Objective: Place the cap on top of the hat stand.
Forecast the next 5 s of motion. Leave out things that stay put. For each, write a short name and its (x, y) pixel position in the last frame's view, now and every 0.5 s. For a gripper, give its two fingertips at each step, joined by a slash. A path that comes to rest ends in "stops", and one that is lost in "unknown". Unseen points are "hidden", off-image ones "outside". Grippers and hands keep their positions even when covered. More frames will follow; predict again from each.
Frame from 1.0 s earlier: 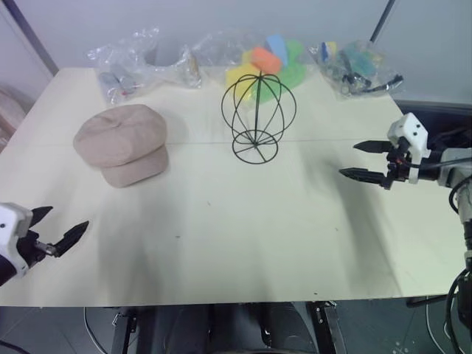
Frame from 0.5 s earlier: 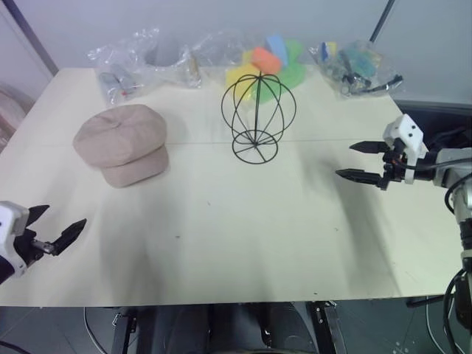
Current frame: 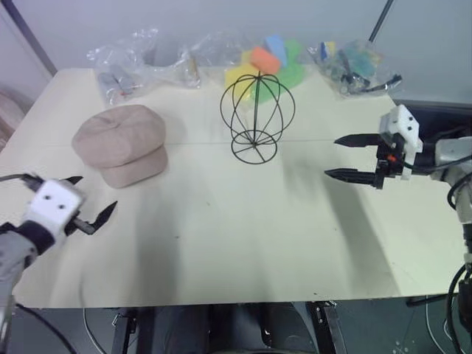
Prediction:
beige cap: (122, 143) (124, 142) (127, 141) (146, 122) (221, 47) (262, 83) (272, 108) (271, 108) (267, 108) (265, 107) (262, 105)
left gripper: (83, 177)/(118, 201) (112, 166)/(135, 188) (134, 156)/(147, 174) (157, 134)/(160, 143) (208, 56)/(209, 67) (249, 93)/(249, 104) (263, 112)/(263, 148) (204, 141)/(218, 176) (170, 142)/(187, 176) (168, 134)/(187, 165) (168, 128)/(187, 159)
right gripper: (333, 142)/(324, 172) (323, 145)/(315, 180) (314, 146)/(308, 185) (319, 141)/(311, 183) (352, 127)/(338, 166) (362, 128)/(343, 166) (358, 135)/(335, 171) (329, 160)/(308, 196) (257, 129)/(244, 164) (257, 130)/(251, 158) (262, 131)/(262, 153)

